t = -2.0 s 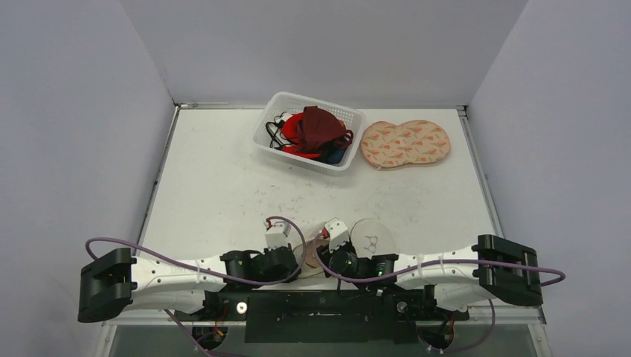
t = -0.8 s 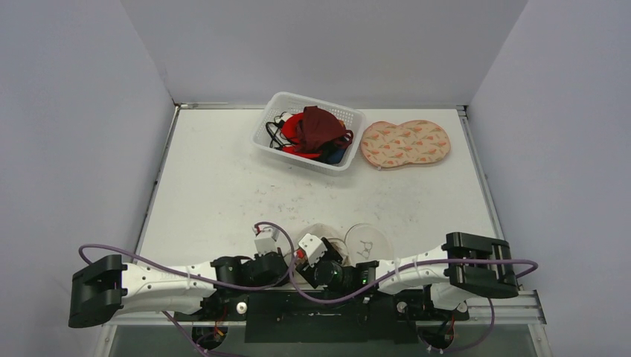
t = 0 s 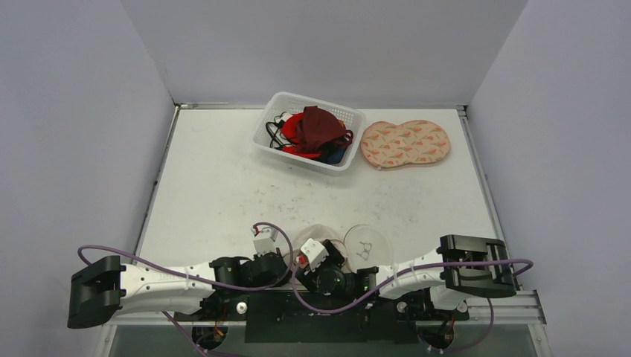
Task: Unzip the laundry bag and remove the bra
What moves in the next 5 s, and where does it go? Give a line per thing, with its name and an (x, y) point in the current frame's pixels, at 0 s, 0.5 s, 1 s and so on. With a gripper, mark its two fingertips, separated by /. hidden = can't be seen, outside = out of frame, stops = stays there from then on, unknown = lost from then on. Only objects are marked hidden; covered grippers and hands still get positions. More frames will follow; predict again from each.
robot's right gripper: (302, 270)/(319, 251) (305, 263)/(313, 256) (311, 261)/(314, 257) (304, 270)/(316, 256) (303, 270)/(314, 258) (311, 259)/(314, 256) (319, 255)/(322, 252) (310, 266)/(324, 251) (302, 271)/(316, 253) (310, 263)/(315, 256) (310, 267)/(312, 263)

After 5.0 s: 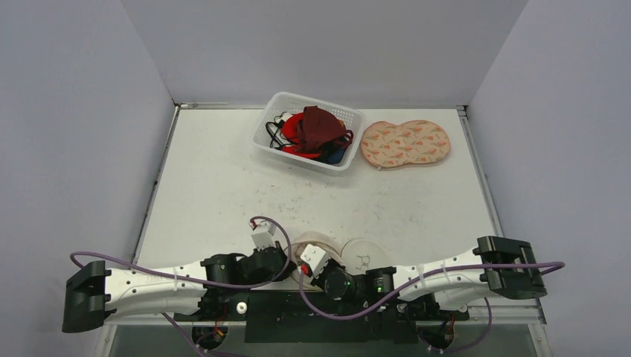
white mesh laundry bag: (339, 261) (337, 268) (336, 273) (330, 267) (327, 260) (329, 250) (331, 242) (334, 238) stops
beige lace bra: (317, 259) (314, 259) (314, 256) (314, 246) (316, 235) (318, 223) (324, 213) (335, 204) (342, 218) (347, 228) (346, 230)
robot's left gripper: (293, 265)/(295, 265) (295, 249)/(296, 249) (295, 247)/(297, 247) (297, 246)/(298, 246) (298, 245)/(299, 244) (295, 242)/(296, 242) (294, 239)/(297, 239) (276, 228)/(300, 220) (285, 212)/(308, 205) (309, 222)/(326, 221) (320, 224)/(335, 225)
robot's right gripper: (310, 267)/(312, 264) (310, 276)/(312, 272) (312, 270)/(314, 266) (314, 260)/(315, 257) (322, 238)/(325, 235) (321, 222)/(324, 220) (324, 204)/(327, 201) (332, 213)/(335, 210) (332, 227)/(334, 224) (337, 240)/(338, 237) (336, 244)/(337, 242)

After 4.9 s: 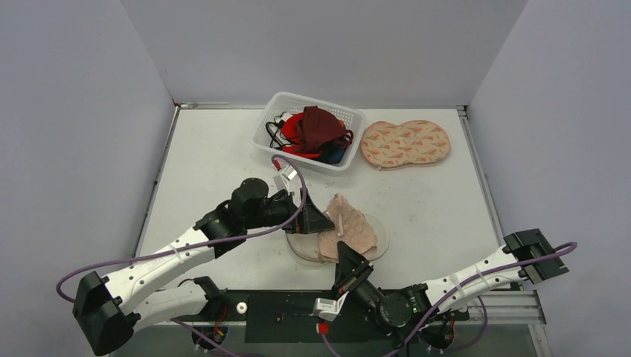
beige lace bra: (346, 230) (345, 230) (341, 218) (319, 189) (280, 164) (271, 126) (290, 101) (301, 107) (307, 122) (306, 126) (303, 128)
robot's left gripper: (318, 224)/(334, 225) (336, 232)/(343, 234) (338, 226)/(339, 227) (320, 188)/(321, 188) (269, 162)/(271, 161) (267, 121)/(269, 120) (290, 102)/(292, 101) (303, 108)/(305, 107) (303, 126)/(305, 125) (294, 133)/(305, 128) (276, 125)/(295, 118)
robot's right gripper: (336, 244)/(337, 242) (336, 244)/(337, 242) (333, 255)/(339, 238) (300, 281)/(317, 246) (332, 213)/(358, 205) (343, 234)/(367, 227) (342, 239)/(366, 231) stops

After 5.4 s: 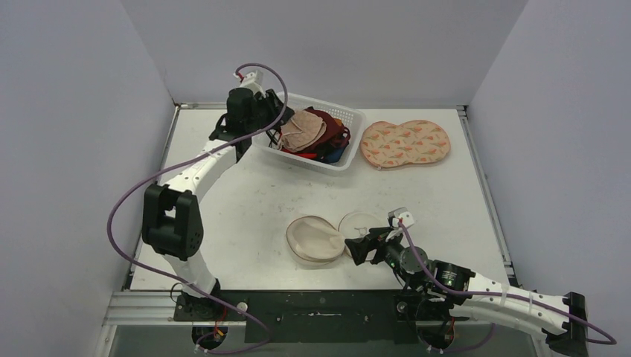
robot's left gripper: (284, 114)/(292, 112) (302, 129)/(305, 128) (302, 129)/(304, 128) (285, 108)/(299, 104) (287, 195)/(309, 200) (274, 219)/(294, 229) (282, 221)/(290, 225) (279, 229)/(281, 229) (277, 232)/(279, 232) (279, 230)/(281, 230) (282, 230)/(284, 230)
robot's right gripper: (346, 240)/(369, 229) (345, 242)/(369, 231) (345, 242)/(369, 231) (351, 228)/(378, 221) (357, 227)/(385, 224) (362, 229)/(389, 228) (359, 232)/(388, 234) (372, 224)/(400, 234) (373, 233)/(394, 241) (377, 234)/(382, 236) (380, 223)/(383, 224)

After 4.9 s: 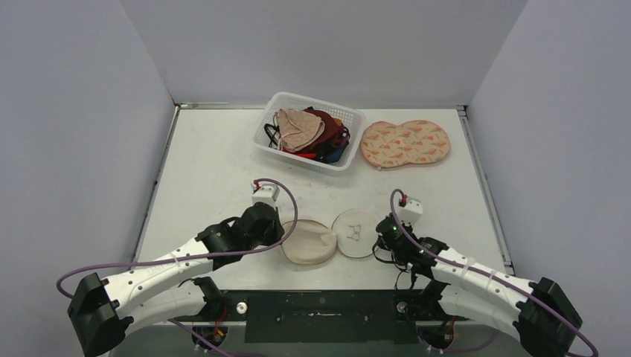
white mesh laundry bag: (329, 238) (337, 220) (342, 200) (342, 197) (342, 193) (347, 191) (348, 199) (347, 209) (350, 209) (351, 209) (355, 210)
robot's left gripper: (281, 230)/(283, 230) (291, 217)/(293, 217) (301, 201)/(302, 201) (301, 175)/(303, 175) (301, 192)/(302, 192) (301, 212)/(303, 212) (306, 210)/(308, 210) (308, 207)/(323, 207) (346, 224)/(352, 225) (341, 222)/(357, 224) (329, 214)/(351, 217)
robot's right gripper: (380, 232)/(383, 233) (378, 198)/(381, 198) (384, 175)/(388, 175) (393, 161)/(397, 161) (390, 169)/(394, 169) (392, 182)/(395, 182) (387, 189)/(391, 189) (383, 190)/(387, 190) (383, 182)/(387, 182) (382, 187)/(385, 187) (394, 185)/(398, 185)

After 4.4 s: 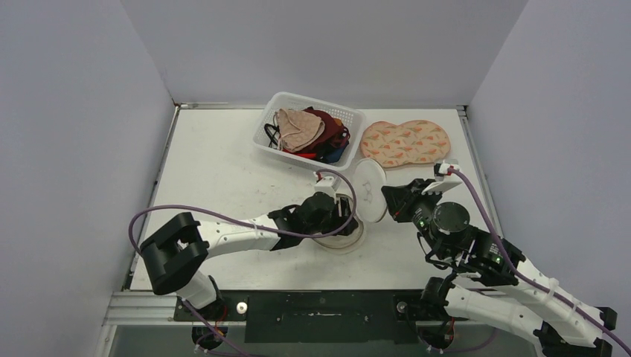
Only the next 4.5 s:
white mesh laundry bag: (351, 209) (355, 210) (359, 209) (360, 207) (360, 208) (360, 211) (362, 216) (356, 218) (350, 224) (348, 226)
robot's left gripper: (341, 221)/(356, 223) (331, 215)/(352, 219) (325, 230)/(346, 250) (339, 231)/(351, 257) (349, 233)/(352, 240) (343, 224)/(357, 248) (317, 198)/(342, 207) (335, 188)/(357, 181) (351, 189)/(374, 177) (359, 195)/(369, 190)
robot's right gripper: (382, 187)/(385, 187) (393, 185)/(396, 185) (398, 185)/(402, 185) (401, 186)/(404, 186) (402, 187)/(405, 188) (400, 191)/(404, 191) (398, 190)/(402, 190) (385, 192)/(389, 191) (369, 200)/(372, 198) (364, 206)/(367, 204)

